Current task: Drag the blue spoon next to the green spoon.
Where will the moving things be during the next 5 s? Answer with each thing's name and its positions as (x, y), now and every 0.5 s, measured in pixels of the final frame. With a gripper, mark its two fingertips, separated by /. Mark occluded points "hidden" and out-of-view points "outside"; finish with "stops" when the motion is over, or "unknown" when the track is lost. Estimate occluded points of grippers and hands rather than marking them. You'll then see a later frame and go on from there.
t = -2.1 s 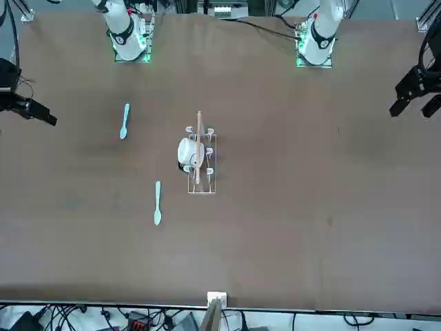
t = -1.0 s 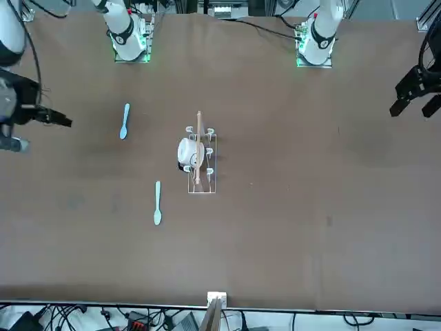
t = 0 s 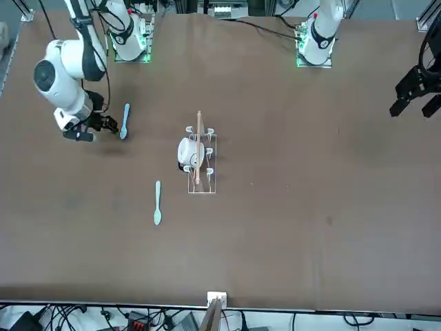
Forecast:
blue spoon: (125, 122) (125, 122) (125, 122) (125, 122) (125, 122) (125, 122) (125, 122) (124, 126) (120, 134) (115, 143) (117, 167)
left gripper: (116, 132)/(116, 126) (127, 132)/(128, 125) (129, 129)/(130, 121) (131, 126)/(132, 118) (130, 125)/(130, 118) (129, 124)/(130, 118) (129, 124)/(129, 118) (127, 127)/(128, 121) (123, 136)/(124, 130) (119, 145)/(120, 138) (121, 169)/(121, 162)

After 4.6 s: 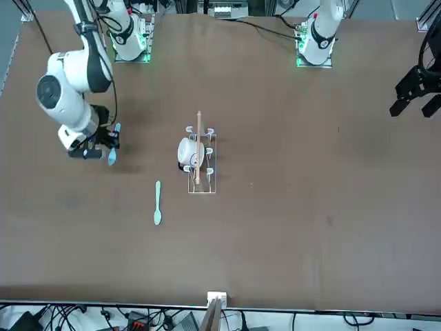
blue spoon: (114, 146) (118, 174) (124, 193) (133, 200) (138, 203) stops
left gripper: (118, 148)/(118, 141) (122, 176)/(122, 169) (129, 195)/(129, 189) (137, 202)/(137, 197) (141, 205)/(142, 200) (141, 208)/(141, 202) (138, 212)/(139, 205) (136, 217)/(136, 208) (93, 193)/(92, 183) (65, 165)/(65, 156) (62, 142)/(63, 137)

